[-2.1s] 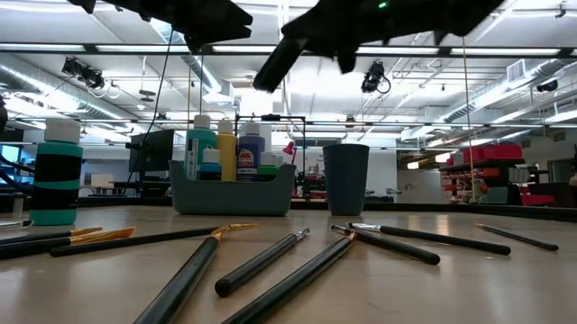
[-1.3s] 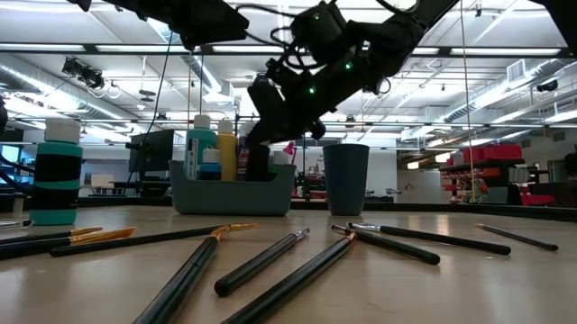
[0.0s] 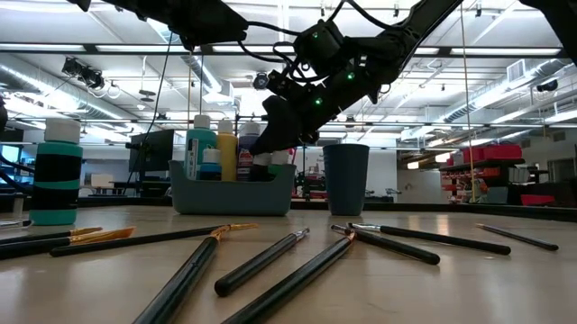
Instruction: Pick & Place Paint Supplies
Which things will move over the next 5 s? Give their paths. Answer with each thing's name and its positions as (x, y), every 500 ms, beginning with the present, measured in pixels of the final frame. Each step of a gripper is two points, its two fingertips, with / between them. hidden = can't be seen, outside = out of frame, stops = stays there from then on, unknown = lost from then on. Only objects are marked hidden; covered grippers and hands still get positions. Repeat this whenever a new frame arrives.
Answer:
robot's left gripper: (245, 36)/(248, 27) (244, 40)/(246, 31) (236, 53)/(238, 44) (190, 46)/(187, 34) (143, 53)/(118, 33) (118, 94)/(92, 79) (106, 118)/(79, 106) (106, 121)/(80, 108) (115, 123)/(85, 109) (105, 144)/(67, 130) (91, 144)/(66, 134)
robot's right gripper: (251, 153)/(257, 153) (248, 145)/(254, 145) (258, 89)/(263, 92) (273, 85)/(276, 91) (271, 71)/(274, 78) (269, 66)/(272, 74) stops

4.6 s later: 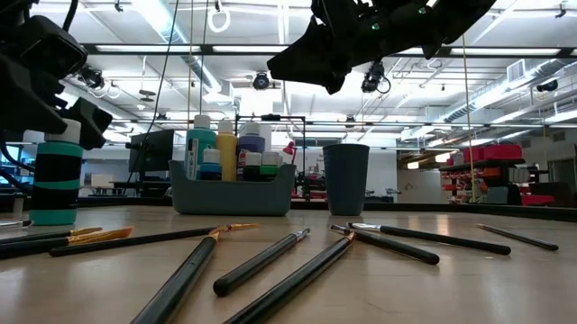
teal paint bottle with black stripes: (57, 172) (52, 171) (153, 97) (216, 105) (233, 142) (236, 170) (235, 180) stops
robot's left gripper: (104, 143)/(65, 131) (93, 143)/(71, 134) (168, 71)/(162, 64) (229, 80)/(231, 75) (244, 122)/(249, 121) (240, 153)/(247, 153) (240, 156)/(247, 157) (238, 156)/(247, 157) (245, 130)/(253, 130) (230, 91)/(234, 87) (215, 80)/(216, 74)

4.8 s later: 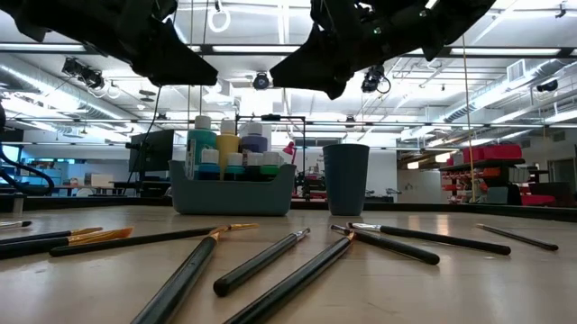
green paint bottle with black stripes: hidden hidden hidden hidden hidden hidden hidden (486, 94) (350, 97) (268, 125) (255, 148)
robot's right gripper: (272, 75)/(274, 83) (318, 44)/(308, 56) outside/(402, 33) outside/(525, 49) outside outside outside (556, 34)/(509, 58) (352, 59)/(339, 65) (268, 96)/(263, 95) (263, 135)/(260, 133)

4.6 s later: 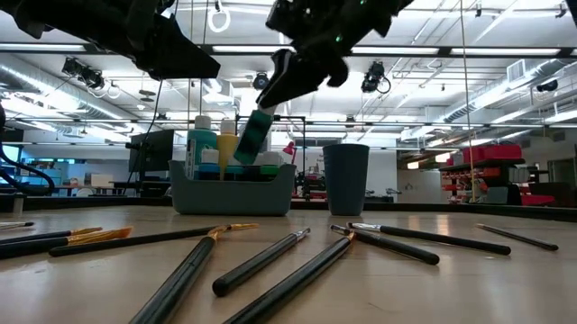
teal paint bottle with black stripes: (234, 182) (232, 181) (229, 181) (224, 181) stops
green paint bottle with black stripes: (256, 132) (255, 152) (253, 172) (243, 179) (239, 180) stops
robot's left gripper: (217, 74)/(220, 68) (217, 74)/(219, 69) (217, 74)/(220, 69) (217, 74)/(220, 69) (217, 74)/(219, 69) (216, 69)/(217, 63) (189, 6)/outside outside outside outside outside
robot's right gripper: (262, 104)/(258, 103) (263, 138)/(259, 135) (263, 151)/(260, 148) (263, 151)/(259, 147) (258, 155)/(254, 150) (258, 133)/(254, 128) (249, 95)/(248, 95) (241, 80)/(239, 80) (239, 76)/(237, 78) (223, 47)/(222, 52) (223, 46)/(221, 51)

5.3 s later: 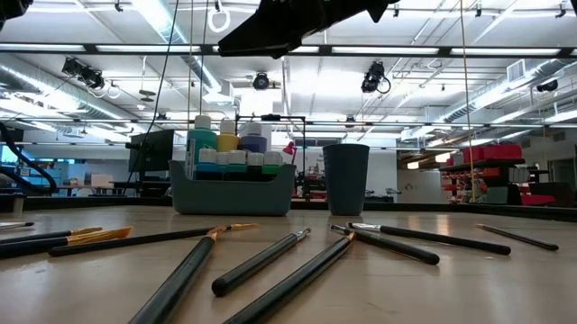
red paint bottle with black stripes: hidden hidden hidden hidden (216, 121) (214, 136) (210, 153) (219, 166) (219, 178) stops
blue paint bottle with black stripes: (206, 180) (206, 180) (206, 180) (206, 180) (206, 180) (206, 180) (195, 178) stops
robot's left gripper: outside outside outside (186, 60)/(178, 52) (217, 96)/(218, 91) (218, 117)/(221, 113) (214, 130)/(218, 128) (222, 152)/(227, 150) (222, 154)/(228, 152) (224, 144)/(230, 143) (228, 119)/(233, 114)
robot's right gripper: (222, 46)/(221, 51) (222, 46)/(221, 51) (223, 46)/(221, 51) (257, 89)/(258, 89) (286, 139)/(285, 137) (285, 141)/(285, 139) (282, 137)/(281, 135) (282, 137)/(282, 136) (281, 137)/(280, 135) (281, 136)/(282, 137) (286, 138)/(286, 140)

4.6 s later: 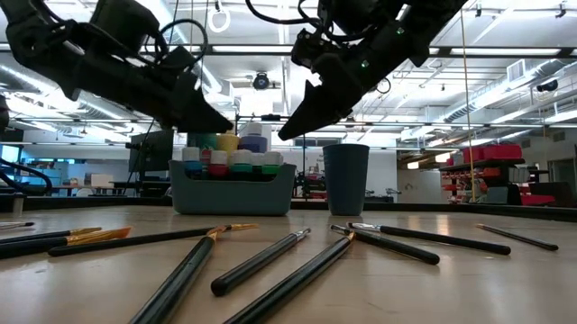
black paintbrush with silver ferrule: (429, 238) (429, 238) (429, 238) (429, 238) (432, 234) (434, 207) (391, 153) (354, 111) (341, 119) hidden hidden
thin black paintbrush with copper ferrule: (518, 237) (518, 237) (518, 237) (518, 237) (516, 235) (503, 230) (478, 227) (458, 224) (456, 225) (452, 225) (451, 225)
robot's left gripper: (226, 131)/(232, 129) (229, 119)/(233, 114) (229, 118)/(234, 113) (230, 117)/(234, 112) (230, 117)/(234, 112) (230, 117)/(234, 112) (230, 116)/(235, 111) (230, 114)/(235, 109) (231, 113)/(235, 108) (232, 108)/(237, 102) (232, 108)/(237, 102)
robot's right gripper: (281, 136)/(282, 137) (291, 141)/(290, 144) (365, 187)/(369, 194) (356, 209)/(360, 212) (358, 234)/(359, 230) (360, 234)/(360, 234) (328, 167)/(328, 167) (310, 73)/(310, 73) (316, 74)/(316, 74) (323, 124)/(323, 124) (322, 138)/(324, 138)

